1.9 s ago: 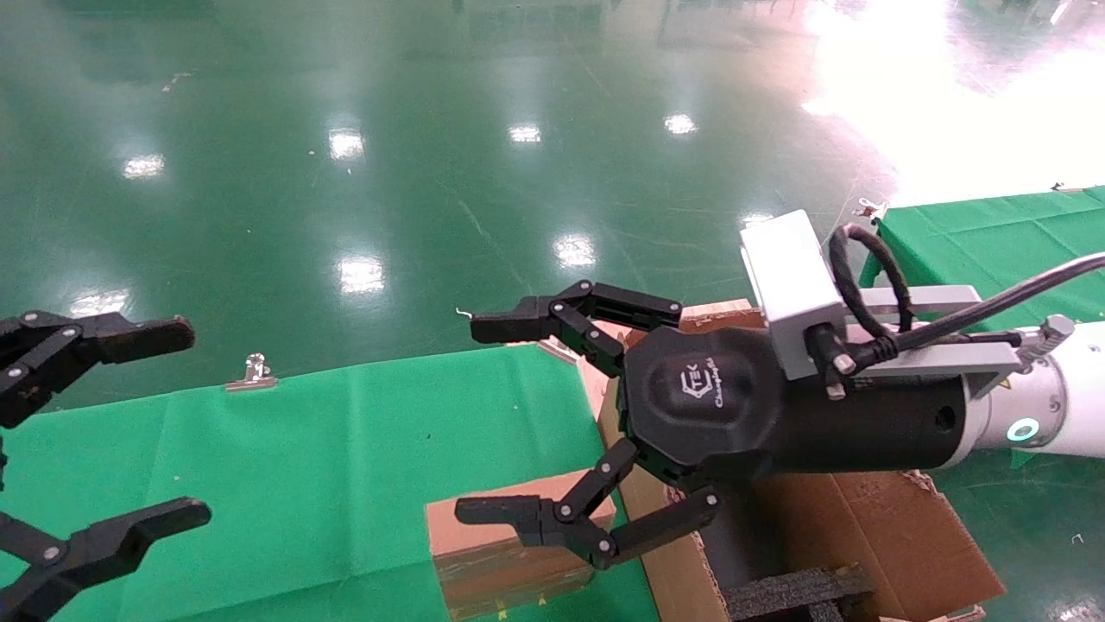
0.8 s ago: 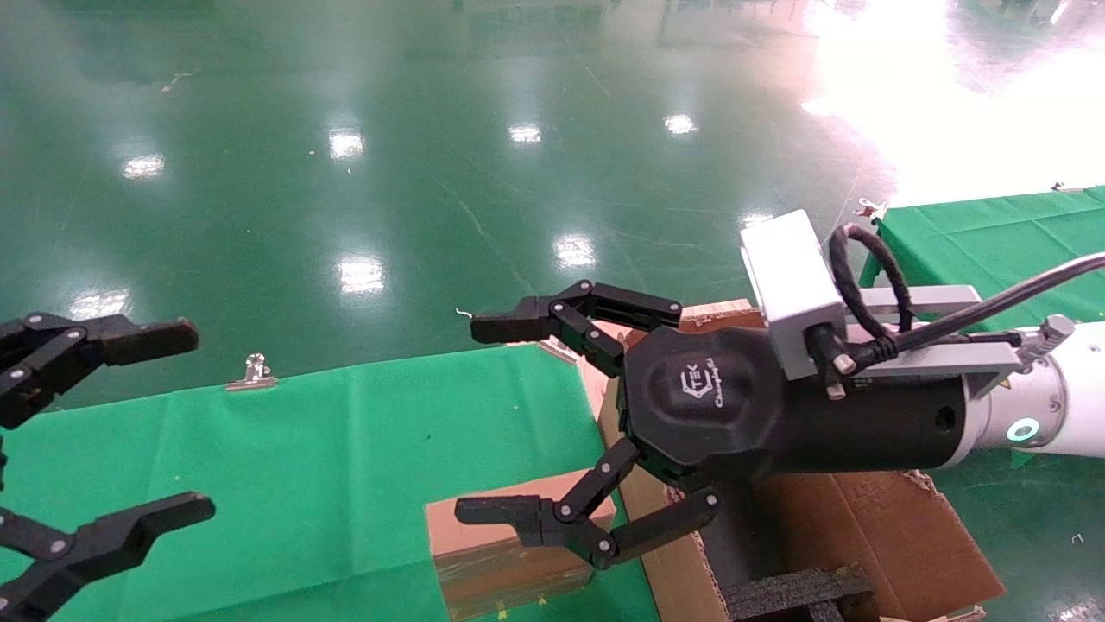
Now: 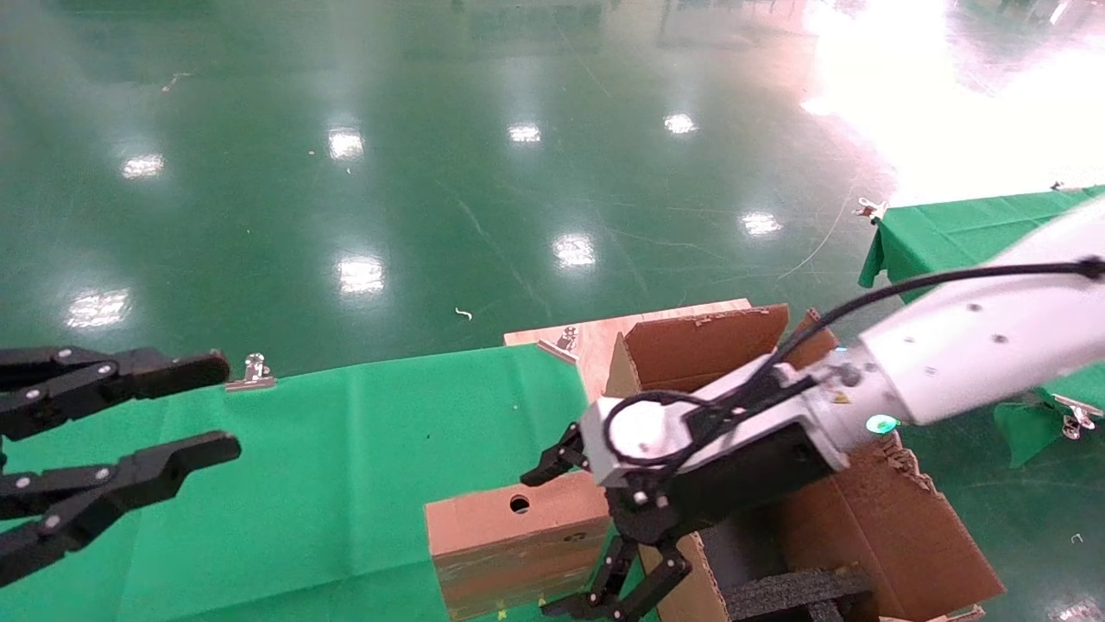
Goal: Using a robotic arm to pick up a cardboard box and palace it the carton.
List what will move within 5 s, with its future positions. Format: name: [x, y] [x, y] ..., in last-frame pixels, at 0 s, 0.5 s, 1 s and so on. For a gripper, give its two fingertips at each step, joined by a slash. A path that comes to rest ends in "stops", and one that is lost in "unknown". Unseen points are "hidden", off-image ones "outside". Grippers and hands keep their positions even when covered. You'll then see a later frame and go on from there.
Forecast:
small brown cardboard box: [520, 544] [520, 544] [520, 544] [520, 544] [520, 544] [523, 531] [522, 419] [593, 313] [764, 329] [853, 387] [850, 397]
robot's left gripper: [102, 477]/[91, 390] [109, 443]/[106, 416] [109, 433]/[108, 425] [109, 434]/[108, 423] [108, 454]/[102, 407] [94, 494]/[81, 380] [75, 522]/[59, 366] stops
robot's right gripper: [539, 596]/[521, 495] [554, 561]/[527, 477] [563, 557]/[528, 482] [570, 561]/[531, 489] [565, 559]/[531, 495] [554, 551]/[533, 511] [539, 449]/[530, 426] [606, 284]/[599, 260] [803, 300]/[800, 279] [880, 387]/[878, 367] [867, 386]/[867, 368]

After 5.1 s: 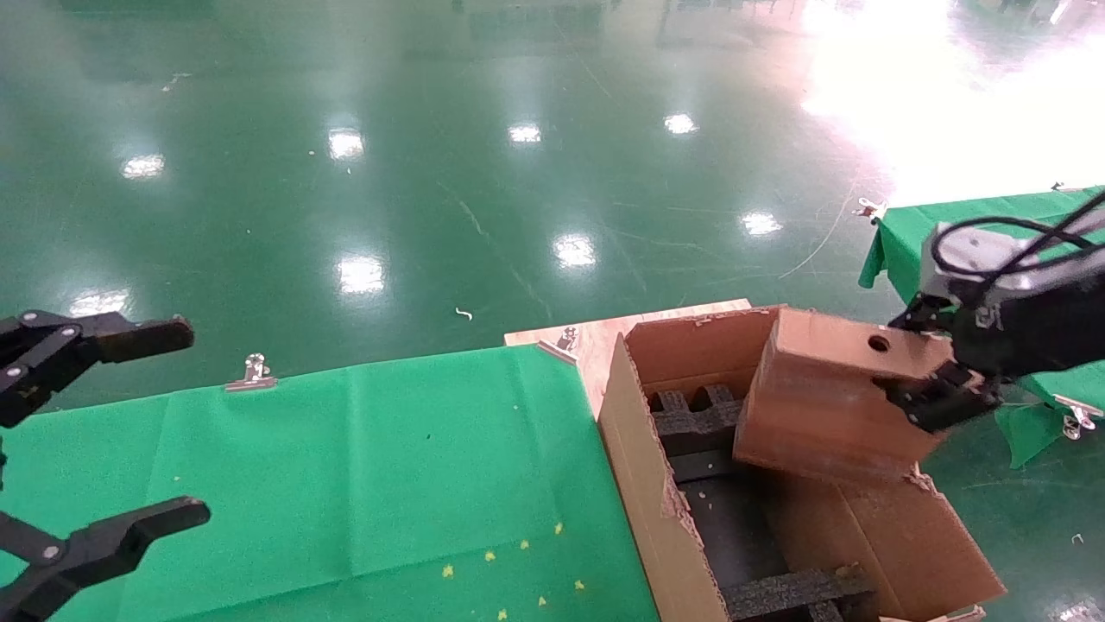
small brown cardboard box: [848, 396] [863, 411] [862, 425] [861, 433] [860, 441] [857, 450] [840, 464] [827, 477] [819, 487] [813, 496] [813, 496]
robot's right gripper: [864, 388]/[866, 371] [874, 398]/[884, 388] [875, 403]/[889, 398] [879, 407]/[893, 403] [877, 418]/[892, 415] [868, 431]/[882, 428] [854, 443]/[868, 441] [836, 469]/[849, 466] [819, 490]/[832, 488] [812, 505]/[826, 503] [809, 503]/[831, 499]

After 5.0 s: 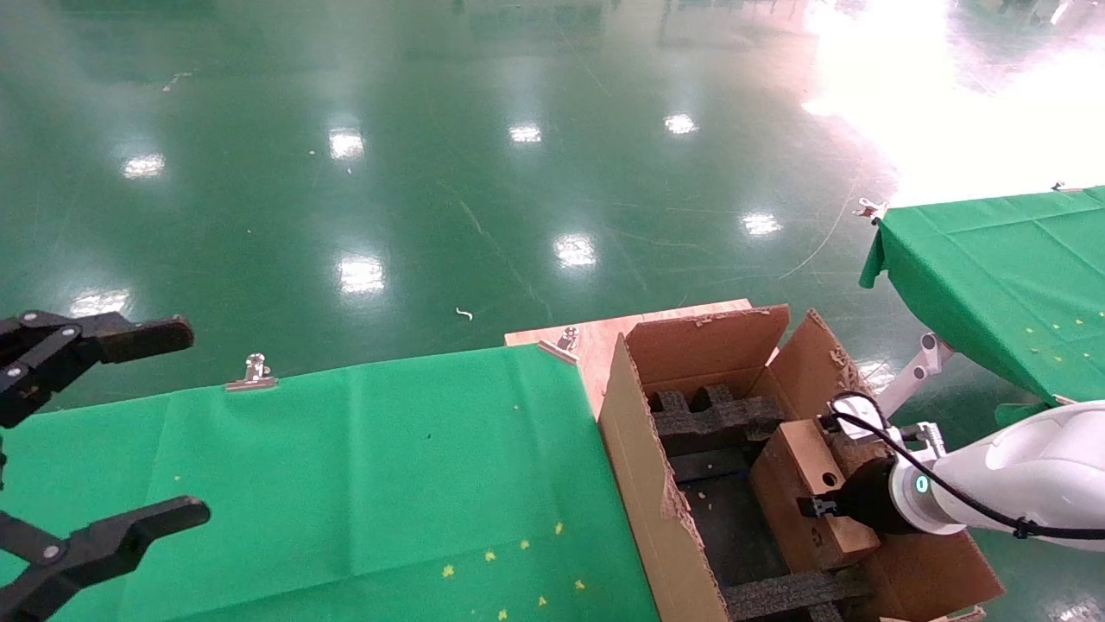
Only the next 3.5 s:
small brown cardboard box: [813, 496] [793, 498] [786, 505] stops
robot's right gripper: [809, 503]/[831, 499] [791, 461]/[833, 453] [699, 312]/[754, 305] [650, 253]/[708, 251] [601, 310]/[656, 297] [528, 377]/[576, 346] [464, 435]/[500, 371] [451, 485]/[465, 365]

